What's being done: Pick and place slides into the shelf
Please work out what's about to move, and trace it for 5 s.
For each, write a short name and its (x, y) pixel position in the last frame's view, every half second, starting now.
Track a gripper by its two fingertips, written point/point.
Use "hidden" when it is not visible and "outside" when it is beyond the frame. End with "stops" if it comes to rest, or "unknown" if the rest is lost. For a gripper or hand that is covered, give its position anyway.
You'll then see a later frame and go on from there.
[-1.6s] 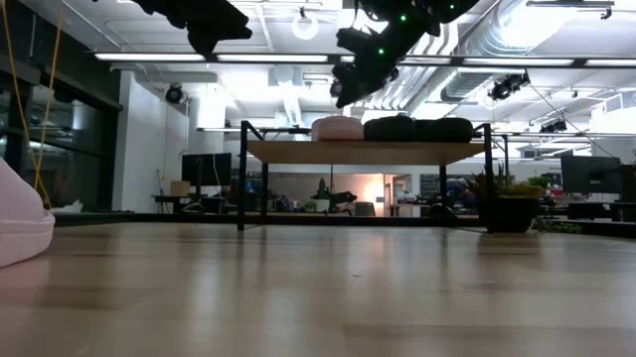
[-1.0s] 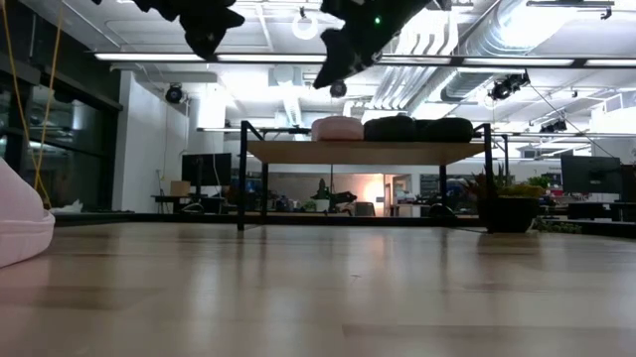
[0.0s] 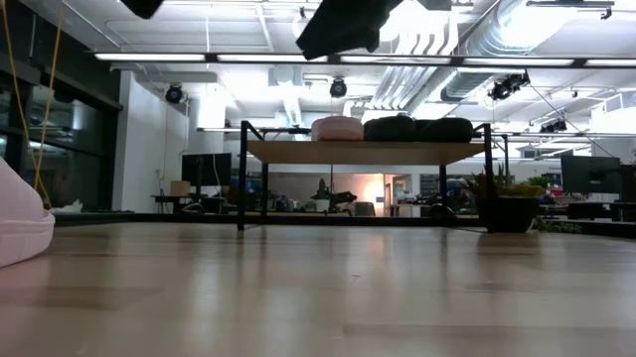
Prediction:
robot's left gripper: outside outside (23, 22)/outside outside outside outside outside outside outside outside outside
robot's right gripper: (300, 49)/(305, 58) (306, 37)/(310, 49) (306, 37)/(311, 48) (305, 31)/(311, 44) stops

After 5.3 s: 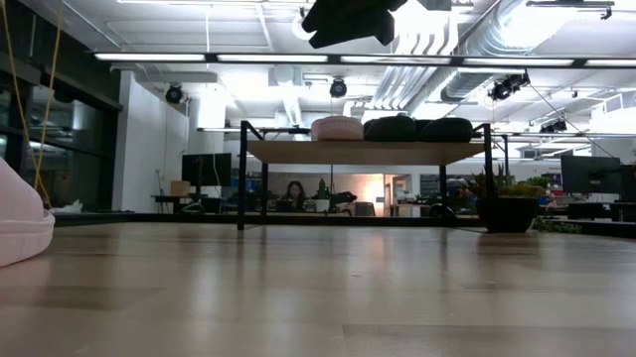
pink slide sandal: (14, 214) (14, 214) (14, 214) (14, 214) (15, 214) (24, 215) (24, 212) (22, 200) (38, 132) (62, 111) (122, 76)
robot's left gripper: outside outside outside outside outside outside outside outside (49, 106)/(48, 106) (116, 106)/(115, 106) (180, 42)/(180, 42)
robot's right gripper: (307, 31)/(313, 45) (307, 31)/(313, 45) (307, 31)/(313, 45) (308, 32)/(313, 45) (308, 32)/(313, 45) (308, 32)/(313, 45) (308, 32)/(313, 45) (315, 43)/(321, 55) (324, 46)/(330, 56) (359, 30)/(363, 37) (373, 25)/(376, 28)

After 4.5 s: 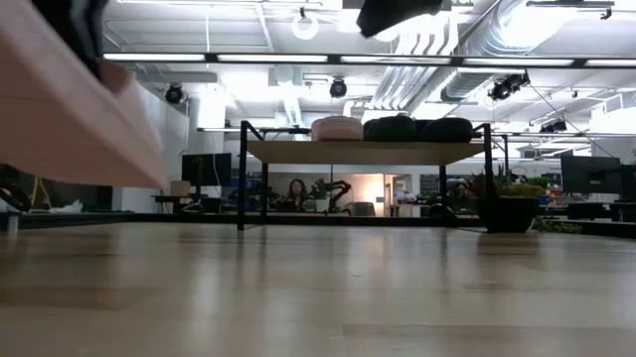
pink slide sandal: (62, 111) (122, 76) (183, 42) (247, 26) (274, 35) (277, 45) (279, 62) (281, 79) (283, 89) (285, 99) (285, 110)
robot's left gripper: (116, 106)/(115, 106) (180, 42)/(180, 42) (211, 28)/(211, 28) (261, 19)/(261, 19) (279, 36)/(279, 36) (283, 46)/(283, 46) (276, 60)/(276, 60) (280, 77)/(280, 77) (283, 86)/(283, 86) (284, 87)/(284, 87) (280, 105)/(280, 105)
robot's right gripper: (359, 30)/(363, 37) (373, 25)/(376, 28) (375, 50)/(379, 50) (364, 51)/(366, 51) (373, 56)/(373, 59) (432, 33)/(431, 41) stops

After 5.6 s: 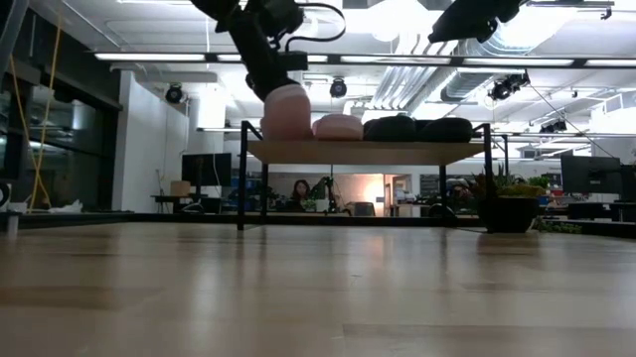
pink slide sandal: (286, 115) (283, 120) (283, 122) stops
robot's left gripper: (282, 119)/(283, 119) (276, 124)/(276, 124) (271, 125)/(274, 130) (267, 123)/(273, 131) (269, 120)/(276, 129) (275, 107)/(282, 115) (279, 105)/(286, 113) (289, 111)/(296, 118) (288, 123)/(295, 130) (282, 123)/(289, 131) (285, 115)/(292, 123)

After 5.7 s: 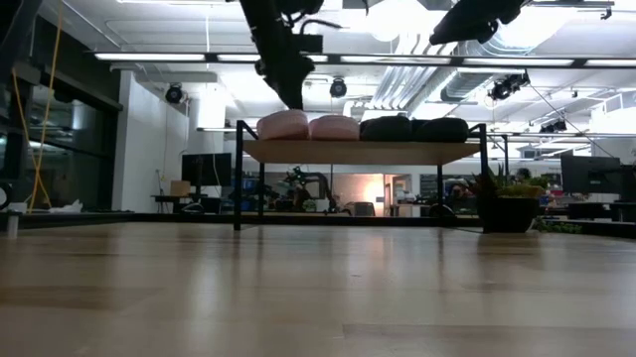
robot's left gripper: (289, 105)/(296, 110) (307, 61)/(311, 53) (313, 25)/(312, 10) outside (239, 5)/outside (229, 25)/(219, 7) (235, 46)/(226, 31) (235, 46)/(226, 31) (236, 52)/(227, 36) (235, 45)/(224, 27) (232, 59)/(222, 41)
robot's right gripper: (432, 34)/(430, 43) (428, 28)/(426, 37) (432, 0)/(426, 12) outside outside outside outside outside outside outside outside/(518, 0)

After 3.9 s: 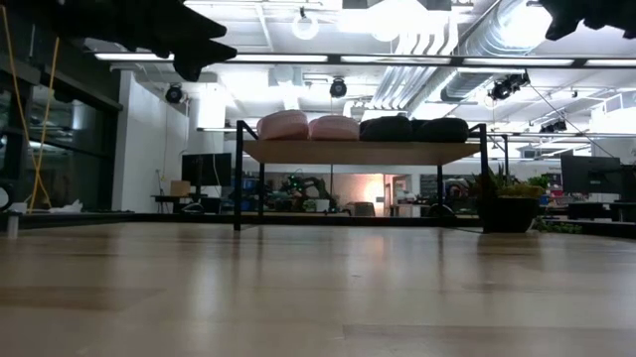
robot's left gripper: (236, 52)/(227, 36) (236, 42)/(226, 23) (233, 54)/(222, 36) (217, 61)/(206, 45) (189, 61)/(178, 43) (185, 77)/(175, 61) (185, 88)/(176, 74) (185, 95)/(176, 82) (181, 125)/(174, 116) (180, 134)/(174, 127) (180, 134)/(174, 126)
robot's right gripper: outside outside outside outside/(516, 5) outside/(516, 7) (526, 5)/(513, 15) (524, 25)/(511, 33) (517, 52)/(505, 58) (518, 68)/(505, 74) stops

